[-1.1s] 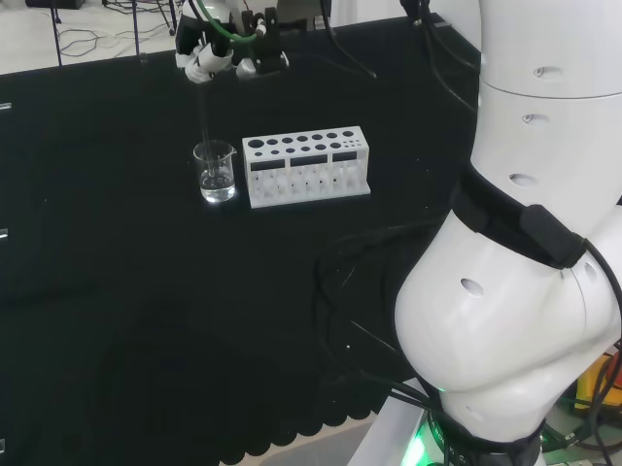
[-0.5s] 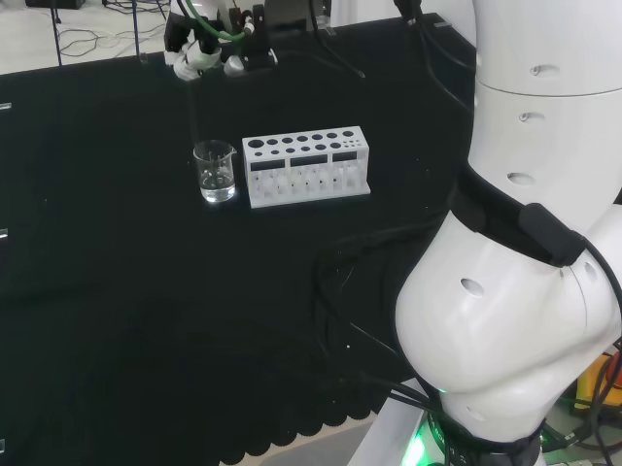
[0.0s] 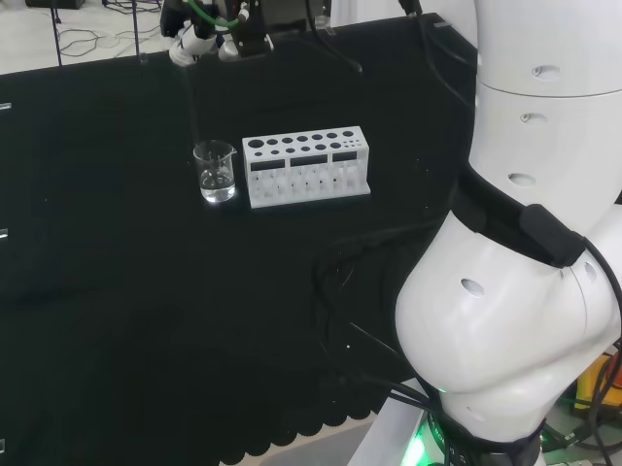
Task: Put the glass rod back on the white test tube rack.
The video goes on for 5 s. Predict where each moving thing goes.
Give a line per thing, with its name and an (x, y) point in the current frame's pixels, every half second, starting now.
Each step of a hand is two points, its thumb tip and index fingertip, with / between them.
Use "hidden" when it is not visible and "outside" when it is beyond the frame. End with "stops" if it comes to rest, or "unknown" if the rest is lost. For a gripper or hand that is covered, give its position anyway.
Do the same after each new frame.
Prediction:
glass rod: (191, 101) (210, 84) (240, 65) (272, 49) (306, 45) (331, 44) (341, 49) (345, 56) (357, 58) (355, 63) (350, 64)
five-fingered robot hand: (179, 57)/(170, 46) (199, 41)/(188, 30) (233, 19)/(224, 12) (269, 3)/(262, 0) (303, 1)/(296, 0) (331, 0)/(325, 0) (343, 4)/(337, 0) (347, 10)/(340, 0) (360, 14)/(353, 3) (359, 20)/(351, 10) (353, 21)/(346, 11)

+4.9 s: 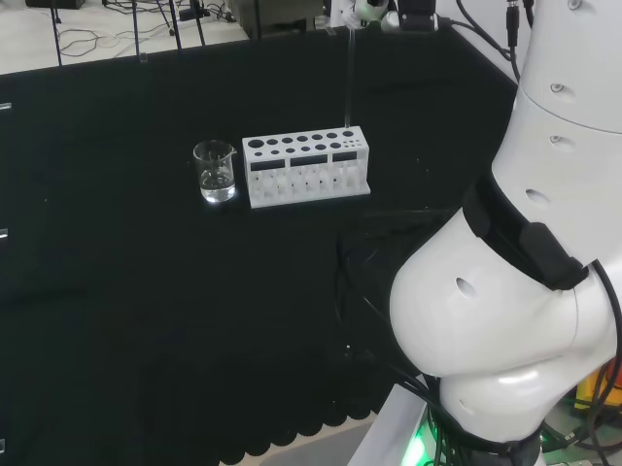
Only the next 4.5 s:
glass rod: (350, 64) (349, 63) (353, 71) (350, 80) (348, 92) (348, 100) (347, 108) (347, 115) stops
five-fingered robot hand: (354, 21)/(346, 12) (352, 20)/(345, 11) (356, 28)/(349, 18) (354, 38)/(347, 27) (352, 50)/(344, 38) (351, 60)/(343, 48) (350, 69)/(342, 57) (350, 77)/(341, 64) (354, 80)/(342, 57) (359, 82)/(343, 50)

